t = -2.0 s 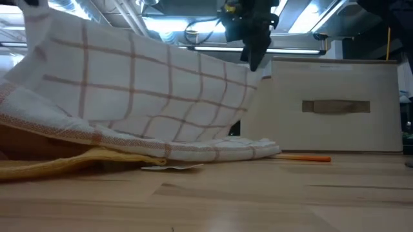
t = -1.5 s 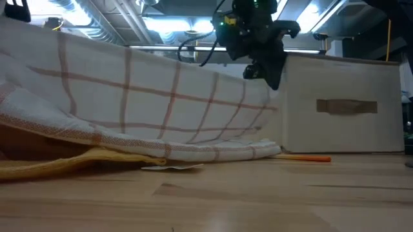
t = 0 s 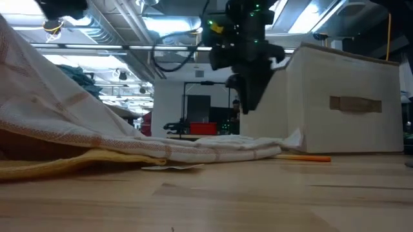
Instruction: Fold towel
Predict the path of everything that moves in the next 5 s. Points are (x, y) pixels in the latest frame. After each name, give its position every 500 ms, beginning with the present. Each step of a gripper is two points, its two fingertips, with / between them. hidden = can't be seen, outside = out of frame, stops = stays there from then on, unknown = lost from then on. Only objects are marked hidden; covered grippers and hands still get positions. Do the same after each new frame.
white checked towel: (87, 122) (83, 121) (74, 120) (70, 120) (71, 121) (74, 123) (122, 128) (150, 129) (156, 127) stops
yellow towel with label: (52, 160) (51, 160) (51, 161) (52, 162) (52, 162) (54, 164) (70, 166) (77, 164) stops
robot's left gripper: (81, 9)/outside (101, 18)/outside (98, 23)/(92, 2) (96, 26)/(91, 7) (68, 57)/(69, 50) (35, 125)/(35, 125) (81, 157)/(81, 157) (132, 135)/(132, 135) (108, 58)/(108, 57) (88, 78)/(88, 78) (90, 81)/(83, 74)
robot's right gripper: (252, 110)/(246, 114) (234, 147)/(231, 145) (190, 143)/(193, 139) (170, 126)/(174, 128) (200, 148)/(202, 148) (203, 145)/(204, 145) (176, 144)/(177, 145) (151, 124)/(151, 125) (171, 70)/(171, 71) (215, 91)/(215, 91) (222, 91)/(221, 93)

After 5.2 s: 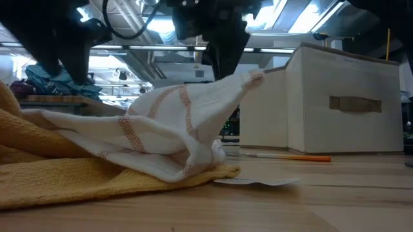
white checked towel: (158, 127) (158, 127) (158, 127) (157, 127) (154, 122) (148, 111) (137, 89) (147, 100) (156, 114) (164, 125) (173, 132)
robot's left gripper: (84, 78)/(61, 70) (54, 88)/outside (60, 125)/(8, 136) (59, 139)/(12, 151) (38, 145)/(36, 145) (50, 83)/(49, 83) (67, 39)/(67, 39) (112, 55)/(113, 55) (117, 92)/(117, 92) (124, 120)/(125, 121) (131, 117)/(140, 117)
robot's right gripper: (226, 85)/(222, 91) (221, 68)/(198, 75) (232, 134)/(205, 129) (227, 171)/(201, 161) (215, 167)/(213, 167) (223, 128)/(222, 128) (201, 74)/(201, 74) (196, 81)/(196, 81) (195, 103)/(195, 103) (201, 121)/(202, 119) (204, 120)/(204, 113)

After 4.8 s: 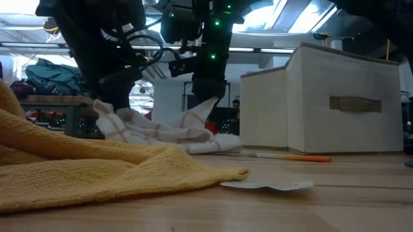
white checked towel: (169, 132) (178, 132) (178, 131) (178, 133) stops
robot's left gripper: (125, 121)/(130, 122) (140, 114)/(149, 114) (139, 115)/(146, 116) (138, 115)/(145, 117) (138, 116)/(145, 118) (140, 108)/(148, 108) (142, 79)/(148, 75) (140, 95)/(140, 95) (137, 128)/(134, 132) (138, 142)/(136, 147) (141, 149)/(141, 154)
robot's right gripper: (203, 122)/(204, 117) (207, 118)/(205, 110) (206, 108)/(205, 101) (199, 109)/(200, 107) (228, 144)/(228, 140) (216, 130)/(217, 127) (219, 97)/(219, 96) (238, 110)/(231, 107) (253, 132)/(244, 127) (247, 153)/(238, 146) (247, 159)/(238, 151)

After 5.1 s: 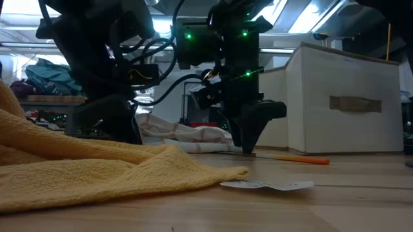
white checked towel: (177, 135) (181, 137) (153, 115) (125, 93) (121, 105) (117, 120) (120, 128) (124, 134) stops
orange-handled paintbrush: (273, 157) (272, 157) (269, 158) (266, 159) stops
robot's left gripper: (142, 150)/(142, 153) (137, 150)/(137, 150) (95, 104)/(95, 104) outside (72, 56)/(72, 56) (60, 82)/(60, 82) (54, 119)/(53, 120) (50, 137)/(47, 146) (65, 119)/(67, 122) (79, 93)/(80, 90) (87, 91)/(88, 87)
robot's right gripper: (247, 159)/(239, 152) (249, 154)/(249, 154) (244, 127)/(244, 127) (221, 66)/(221, 66) (195, 87)/(195, 87) (176, 107)/(176, 107) (181, 131)/(182, 128) (183, 132)/(186, 123) (182, 107)/(185, 103) (176, 94)/(185, 103) (165, 115)/(174, 118)

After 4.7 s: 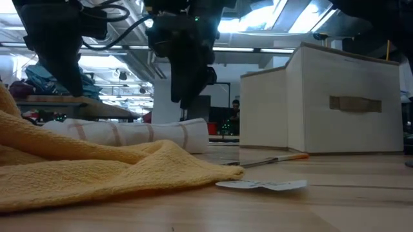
white checked towel: (126, 136) (126, 136) (127, 136) (128, 136) (128, 136) (128, 136) (128, 136) (126, 136) (122, 136) (118, 137) (116, 137)
robot's left gripper: (80, 94)/(80, 91) (88, 91)/(88, 87) (82, 91)/(82, 87) (85, 92)/(90, 87) (85, 104)/(93, 103) (94, 120)/(103, 119) (102, 128)/(111, 127) (95, 149)/(104, 151) (92, 151)/(99, 153) (83, 153)/(90, 155) (83, 153)/(89, 155)
robot's right gripper: (176, 101)/(184, 108) (166, 130)/(174, 131) (181, 146)/(180, 138) (186, 129)/(189, 124) (199, 117)/(206, 120) (178, 125)/(191, 130) (181, 147)/(196, 153) (172, 144)/(187, 151) (149, 128)/(164, 141) (187, 133)/(202, 146) (182, 95)/(193, 109)

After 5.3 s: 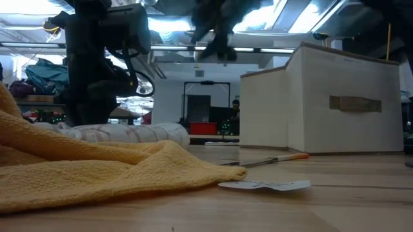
yellow towel with label: (86, 166) (86, 166) (86, 166) (87, 167) (88, 167) (89, 168) (94, 172) (100, 177) (100, 177) (100, 177) (111, 184)
robot's left gripper: (83, 153)/(89, 155) (87, 154)/(92, 156) (88, 154)/(93, 156) (91, 154)/(96, 156) (95, 155)/(101, 155) (96, 155)/(102, 155) (82, 157)/(87, 155) (93, 156)/(98, 152) (94, 156)/(99, 152) (94, 156)/(99, 152) (107, 153)/(113, 148)
robot's right gripper: (191, 45)/(198, 60) outside outside (268, 4)/(270, 21) (220, 23)/(223, 42) (198, 6)/(204, 26) (188, 63)/(202, 82) (195, 119)/(213, 133) (177, 126)/(194, 143) (188, 137)/(207, 153) (188, 137)/(206, 153)

